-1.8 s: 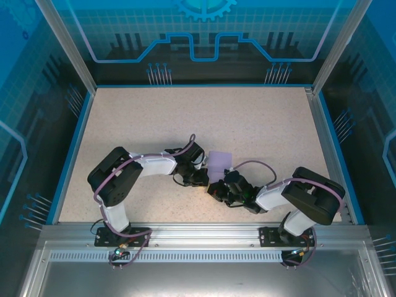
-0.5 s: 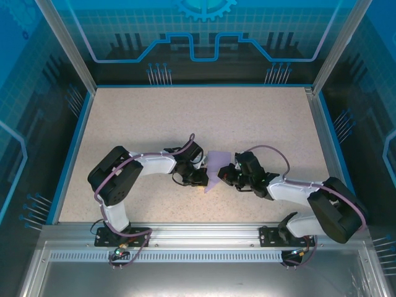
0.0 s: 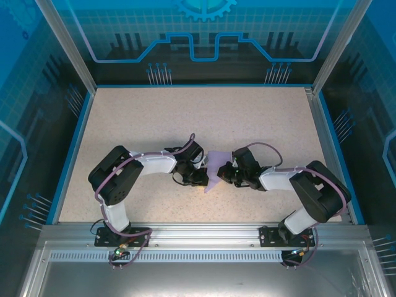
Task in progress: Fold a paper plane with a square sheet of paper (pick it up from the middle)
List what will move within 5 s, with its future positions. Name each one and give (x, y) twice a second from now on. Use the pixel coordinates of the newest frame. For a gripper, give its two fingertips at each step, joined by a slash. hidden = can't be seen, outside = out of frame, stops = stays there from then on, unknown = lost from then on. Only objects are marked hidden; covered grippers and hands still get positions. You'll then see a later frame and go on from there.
robot's left gripper: (205, 186)/(206, 186) (206, 186)/(207, 186) (201, 184)/(205, 184) (208, 180)/(212, 180) (207, 185)/(210, 185) (207, 185)/(210, 185) (207, 185)/(209, 185) (207, 185)/(209, 185) (207, 185)/(209, 186) (205, 189)/(207, 189) (198, 194)/(200, 194)

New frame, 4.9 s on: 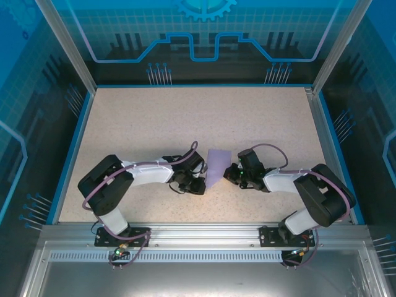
robot's left gripper: (200, 193)/(202, 193) (209, 179)/(211, 179) (209, 180)/(211, 180) (209, 181)/(210, 181) (209, 181)/(211, 181) (209, 180)/(210, 181) (209, 181)/(210, 181) (209, 181)/(210, 181) (209, 180)/(210, 181) (207, 178)/(209, 178) (208, 174)/(209, 174)
robot's right gripper: (226, 175)/(226, 175) (225, 175)/(225, 175) (229, 175)/(229, 175) (232, 170)/(235, 171) (227, 169)/(231, 172) (227, 168)/(229, 170) (228, 171)/(231, 173) (228, 170)/(229, 171) stops

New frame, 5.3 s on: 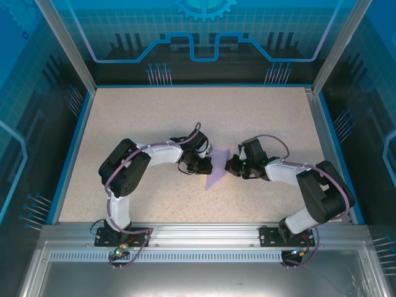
robot's right gripper: (226, 168)/(226, 168) (219, 165)/(219, 165) (216, 161)/(216, 161) (213, 161)/(213, 161) stops

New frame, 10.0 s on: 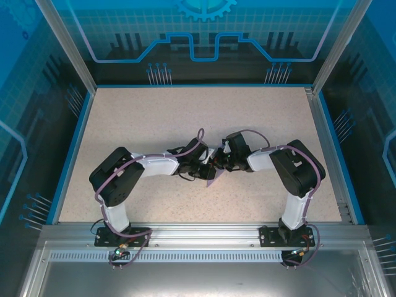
robot's right gripper: (209, 162)/(209, 162) (209, 162)/(209, 162) (209, 162)/(210, 162) (210, 163)/(211, 163) (214, 157)/(217, 159) (216, 159)/(219, 160) (217, 161)/(219, 163) (217, 161)/(219, 163) (217, 161)/(219, 162) (217, 161)/(219, 162) (217, 157)/(220, 159)

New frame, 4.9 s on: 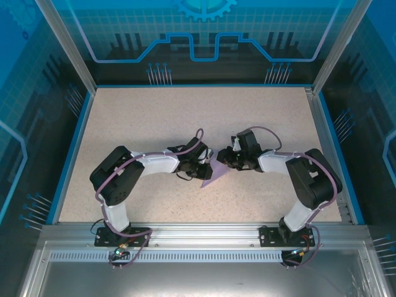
robot's left gripper: (207, 175)/(209, 176) (206, 175)/(208, 176) (206, 175)/(208, 176) (206, 175)/(208, 176) (204, 175)/(208, 175) (201, 173)/(207, 174) (202, 173)/(206, 173) (202, 173)/(206, 173) (205, 164)/(208, 164) (210, 173)/(212, 173) (209, 176)/(210, 176)

